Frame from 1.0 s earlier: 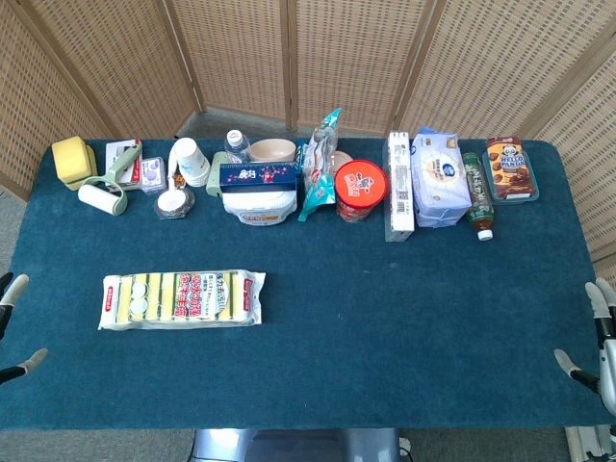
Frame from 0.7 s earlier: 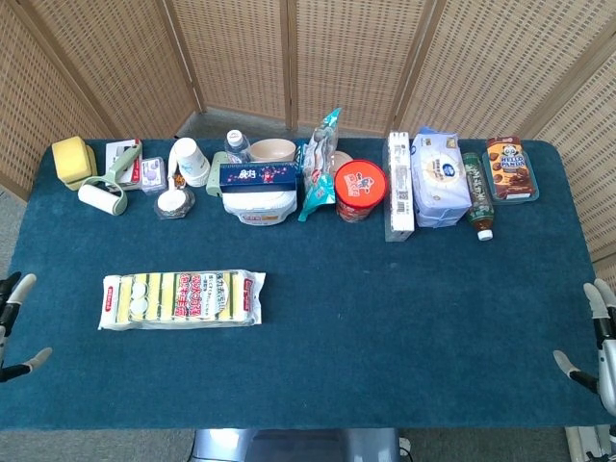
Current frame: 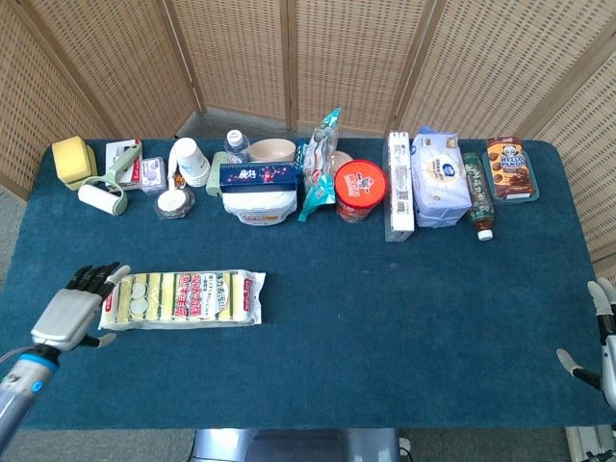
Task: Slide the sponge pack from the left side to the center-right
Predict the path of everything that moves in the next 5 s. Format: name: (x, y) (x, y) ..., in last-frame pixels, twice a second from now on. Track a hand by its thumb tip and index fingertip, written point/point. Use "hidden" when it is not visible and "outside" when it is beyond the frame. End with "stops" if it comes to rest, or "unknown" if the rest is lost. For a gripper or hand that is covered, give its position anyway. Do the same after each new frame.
yellow sponge pack: (182, 299) (182, 299) (192, 295) (251, 315) (310, 330) (344, 332) (356, 326) (362, 313) (366, 303) (372, 305) (377, 311)
left robot hand: (114, 336)/(128, 268) (139, 329)/(159, 262) (154, 324)/(169, 271) (201, 335)/(226, 279) (257, 346)/(285, 291) (291, 348)/(316, 293) (304, 343)/(328, 288) (316, 329)/(339, 272) (317, 322)/(339, 262) (326, 331)/(347, 271) (328, 336)/(350, 276)
right robot hand: (558, 350)/(590, 283) (559, 350)/(591, 283) (550, 356)/(575, 287) (505, 359)/(512, 287) (458, 375)/(449, 301) (437, 380)/(421, 303) (431, 367)/(415, 294) (436, 356)/(421, 290) (440, 358)/(422, 293) (421, 344)/(408, 282) (421, 341)/(408, 293)

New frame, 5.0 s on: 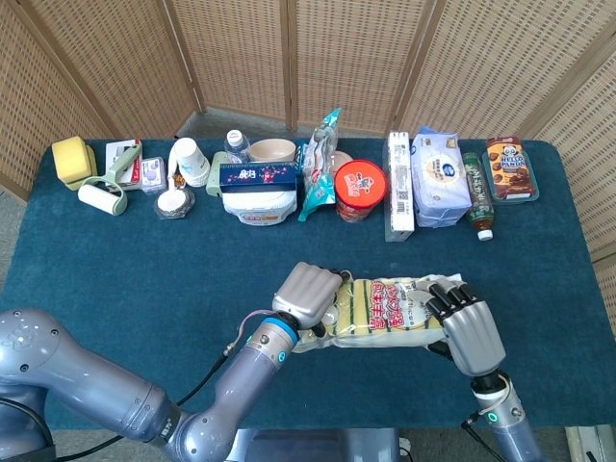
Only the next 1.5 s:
yellow sponge pack: (377, 312) (379, 306) (393, 300) (406, 294)
left robot hand: (328, 336)/(350, 276) (327, 333)/(362, 251) (261, 302)/(293, 217) (131, 287)/(141, 207)
right robot hand: (422, 341)/(408, 295) (426, 335)/(415, 288) (442, 328)/(432, 281) (453, 323)/(444, 276)

